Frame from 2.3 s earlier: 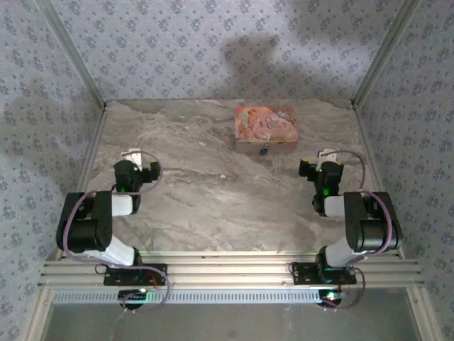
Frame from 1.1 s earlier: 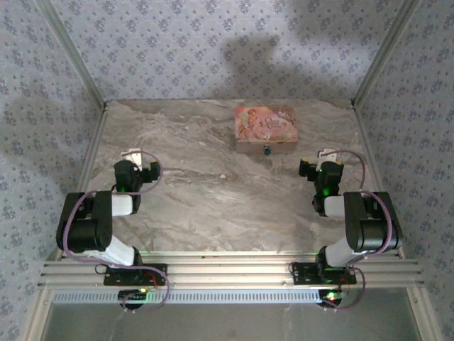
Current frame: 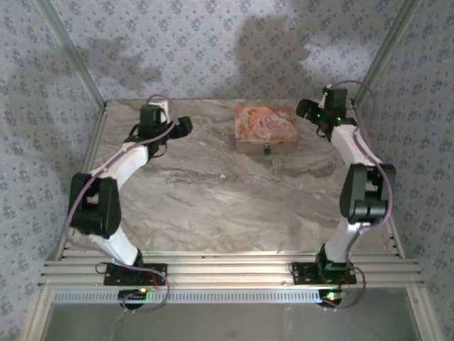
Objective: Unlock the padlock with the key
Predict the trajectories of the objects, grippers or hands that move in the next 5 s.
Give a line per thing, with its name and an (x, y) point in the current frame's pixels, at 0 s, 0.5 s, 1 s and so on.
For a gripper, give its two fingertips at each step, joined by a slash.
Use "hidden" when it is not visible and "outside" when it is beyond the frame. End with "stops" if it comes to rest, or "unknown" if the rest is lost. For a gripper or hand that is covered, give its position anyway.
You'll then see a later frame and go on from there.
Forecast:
pink illustrated box: (266, 129) (264, 131) (257, 147) (252, 157) stops
small teal padlock: (267, 150) (262, 152) (251, 170) (246, 180) (248, 178) (249, 178) hidden (249, 178) stops
robot's left gripper: (171, 127)/(188, 123) (229, 124)/(240, 122) (228, 143)/(235, 141) (220, 153)/(229, 151) (201, 149)/(217, 148) (137, 147)/(149, 141) (143, 137)/(151, 133) (145, 139)/(152, 136) (144, 135)/(149, 133) (144, 142)/(152, 138) (146, 145)/(153, 141)
robot's right gripper: (301, 108)/(320, 115) (285, 125)/(294, 130) (276, 154)/(286, 158) (271, 158)/(282, 162) (272, 152)/(291, 158) (257, 157)/(278, 158) (240, 170)/(261, 167) (242, 167)/(263, 164) (244, 166)/(266, 164) (249, 161)/(270, 159) (254, 160)/(275, 158)

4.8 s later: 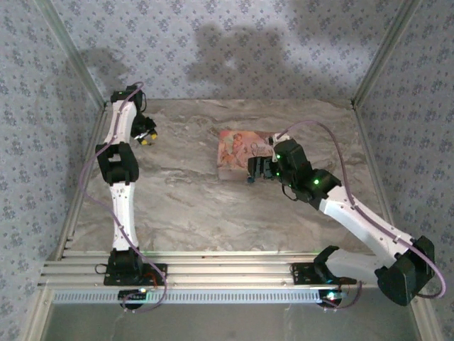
robot's left gripper: (146, 143)/(152, 139) (139, 145)/(149, 139) (131, 177)/(141, 170) (143, 169)/(150, 162) (179, 145)/(188, 140) (164, 136)/(172, 131) (158, 137)/(167, 131) (152, 137)/(161, 131) (144, 139)/(151, 133) (144, 138)/(150, 132) (150, 144)/(156, 137)
robot's right gripper: (253, 161)/(275, 159) (229, 155)/(250, 151) (166, 151)/(181, 146) (167, 153)/(181, 148) (188, 154)/(202, 150) (186, 149)/(201, 146) (187, 149)/(202, 145) (186, 149)/(202, 145) (187, 152)/(202, 148) (193, 156)/(209, 153) (208, 153)/(224, 151)

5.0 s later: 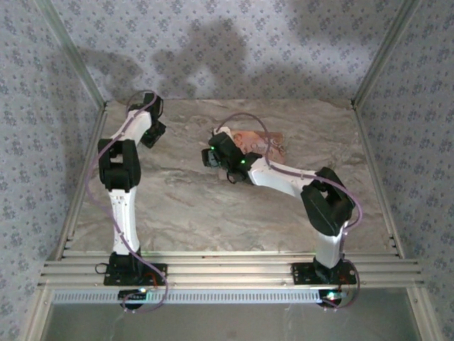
robot's left gripper: (150, 144)/(156, 137) (148, 150)/(154, 141) (148, 150)/(153, 142) (145, 148)/(149, 141) (144, 143)/(144, 142) (147, 148)/(147, 147) (171, 151)/(171, 151) (189, 154)/(189, 154) (194, 160)/(194, 160) stops
robot's right gripper: (207, 153)/(223, 150) (218, 156)/(234, 155) (218, 158)/(234, 156) (219, 158)/(234, 156) (219, 158)/(235, 156) (226, 157)/(242, 156) (246, 159)/(261, 160) (243, 170)/(255, 171) (215, 170)/(225, 170) (205, 159)/(212, 159) (197, 159)/(203, 159)

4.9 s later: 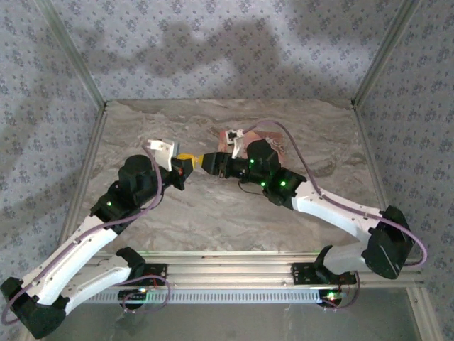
small silver key: (195, 161) (201, 159) (219, 162) (229, 177) (226, 183) (227, 184) (229, 181) (228, 177) (227, 171) (225, 169) (222, 166)
robot's left gripper: (193, 157)/(193, 157) (193, 157)/(193, 157) (190, 161)/(205, 171) (209, 167)/(215, 180) (220, 174)/(222, 182) (226, 180)/(227, 187) (227, 183)/(227, 183) (223, 179)/(223, 179) (223, 171)/(223, 171) (223, 169)/(223, 169) (219, 168)/(223, 172)
robot's right gripper: (199, 159)/(206, 159) (197, 159)/(197, 159) (229, 146)/(229, 146) (233, 178)/(233, 178) (230, 184)/(230, 184) (228, 183)/(228, 183) (228, 181)/(229, 179) (241, 159)/(250, 155) (225, 163)/(231, 161) (222, 161)/(225, 159) (221, 160)/(221, 160)

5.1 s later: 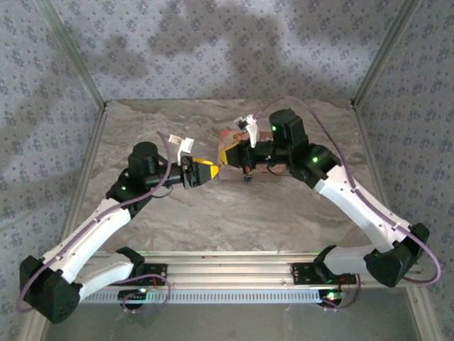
small silver key: (221, 166) (228, 174) (229, 172) (231, 169) (231, 169) (228, 170) (216, 173) hidden hidden hidden hidden
robot's left gripper: (213, 165)/(218, 169) (223, 166)/(225, 171) (227, 167)/(228, 170) (229, 168)/(230, 171) (230, 170)/(230, 170) (227, 170)/(227, 170) (209, 181)/(209, 181) (202, 199)/(202, 199) (201, 202)/(201, 202) stops
robot's right gripper: (221, 155)/(221, 155) (227, 164)/(227, 164) (227, 161)/(227, 161) (228, 161)/(228, 161) (227, 161)/(227, 160) (227, 162)/(236, 155) (253, 168)/(266, 169) (239, 189)/(254, 189) (231, 176)/(245, 178) (238, 174)/(252, 176) (239, 174)/(252, 176)

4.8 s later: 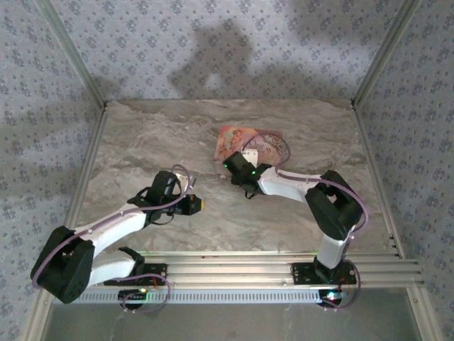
pink illustrated box: (249, 153) (249, 153) (248, 152) (247, 152) (245, 157) (243, 162) (242, 166) stops
small silver key: hidden hidden hidden hidden hidden (219, 201) (223, 199) (229, 197) (233, 195) (235, 193) (236, 190)
robot's left gripper: (202, 205)/(202, 205) (205, 205)/(205, 205) (205, 205)/(205, 205) (206, 205)/(206, 205) (205, 206)/(205, 206) (213, 208)/(213, 208) (219, 205)/(219, 205) (227, 201)/(227, 201) (231, 199)/(231, 199) (233, 197)/(233, 197) (234, 195)/(234, 195)
robot's right gripper: (239, 174)/(252, 175) (241, 174)/(253, 176) (243, 174)/(254, 175) (244, 173)/(249, 173) (243, 176)/(244, 175) (241, 186)/(243, 186) stops

